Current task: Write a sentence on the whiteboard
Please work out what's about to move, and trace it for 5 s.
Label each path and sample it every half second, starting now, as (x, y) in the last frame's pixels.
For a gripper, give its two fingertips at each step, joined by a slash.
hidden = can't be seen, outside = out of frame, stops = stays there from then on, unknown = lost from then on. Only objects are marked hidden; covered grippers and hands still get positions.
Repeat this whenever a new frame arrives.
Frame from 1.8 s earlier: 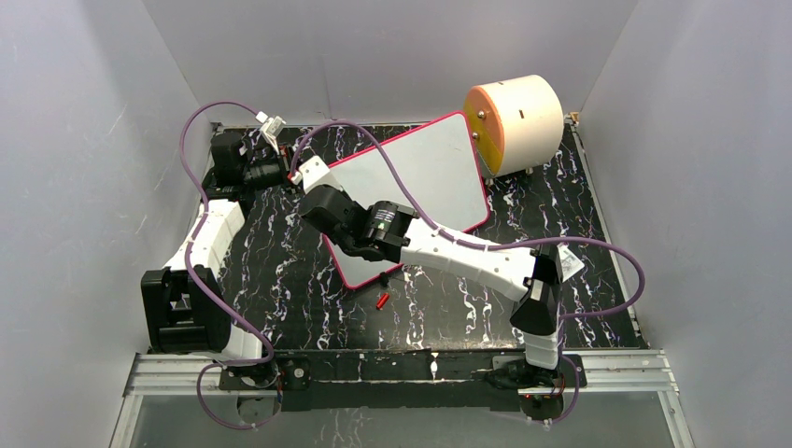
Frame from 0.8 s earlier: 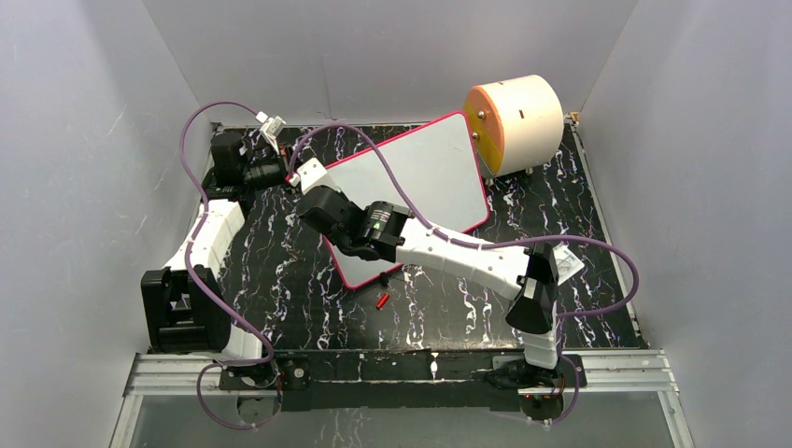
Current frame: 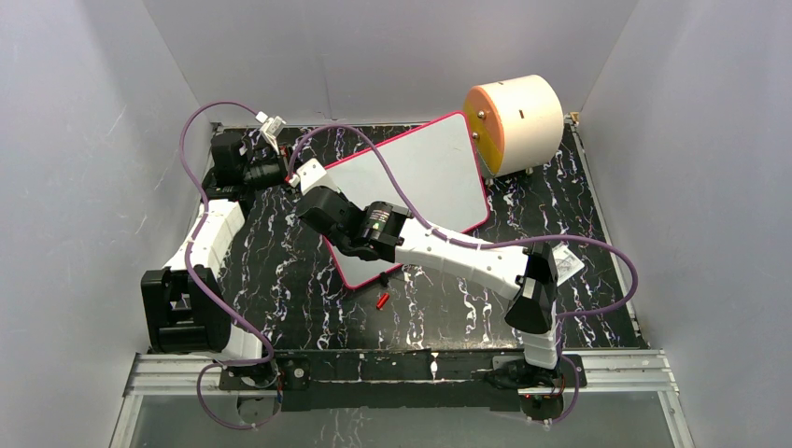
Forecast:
robot's right gripper: (334, 219)/(338, 216) (337, 217)/(340, 215) (340, 216)/(343, 213) (342, 215)/(345, 212) (342, 207)/(346, 205) (342, 207)/(346, 204) (340, 204)/(344, 201) (343, 210)/(346, 207) (347, 217)/(350, 215) stops

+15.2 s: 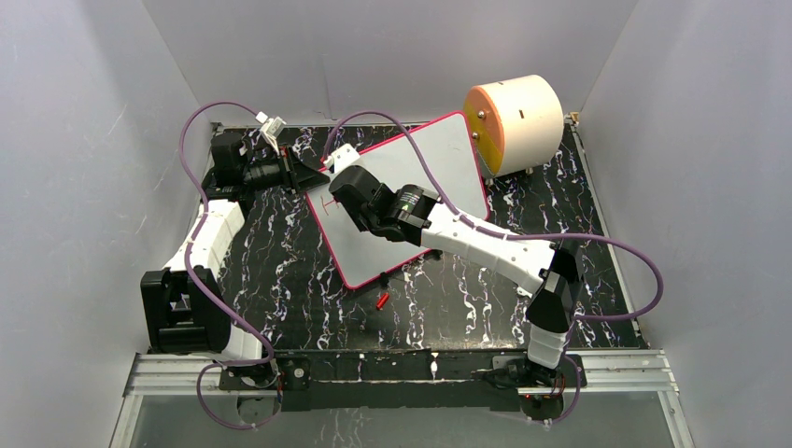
robot's left gripper: (329, 178)/(330, 179) (329, 178)/(330, 179) (329, 178)/(330, 179) (329, 179)/(330, 179) (329, 179)/(330, 179) (329, 179)/(330, 179) (329, 179)/(330, 179) (328, 177)/(330, 178) (300, 154)/(317, 152) (324, 181)/(339, 171) (360, 201)/(369, 191)
robot's right gripper: (361, 209)/(365, 207) (362, 213)/(366, 211) (366, 215)/(370, 213) (370, 214)/(373, 212) (367, 209)/(370, 207) (370, 215)/(373, 212) (373, 216)/(376, 214) (374, 218)/(377, 216) (382, 212)/(386, 210) (375, 209)/(378, 206) (367, 206)/(370, 204)

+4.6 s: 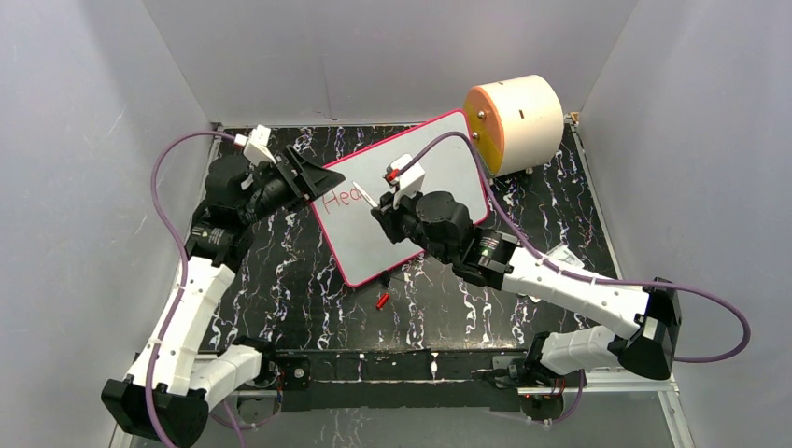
robot's left gripper: (329, 186)/(343, 174) (363, 198)/(370, 190) (372, 200)/(373, 198) (366, 192)/(365, 189) (365, 193)/(365, 190) (366, 193)/(366, 190) (369, 194)/(369, 192) stops

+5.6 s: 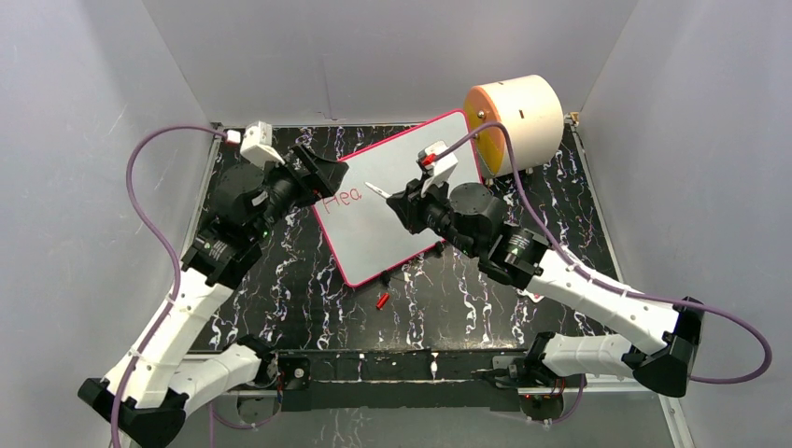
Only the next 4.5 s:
robot's left gripper: (320, 171)/(346, 162) (299, 163)/(329, 160) (325, 153)/(344, 154) (343, 164)/(350, 165) (346, 168)/(349, 168) stops
robot's right gripper: (389, 197)/(392, 195) (392, 200)/(396, 197) (390, 200)/(393, 198) (387, 197)/(391, 195) (383, 195)/(387, 193) (381, 198)/(384, 195) (375, 207)/(378, 205) stops

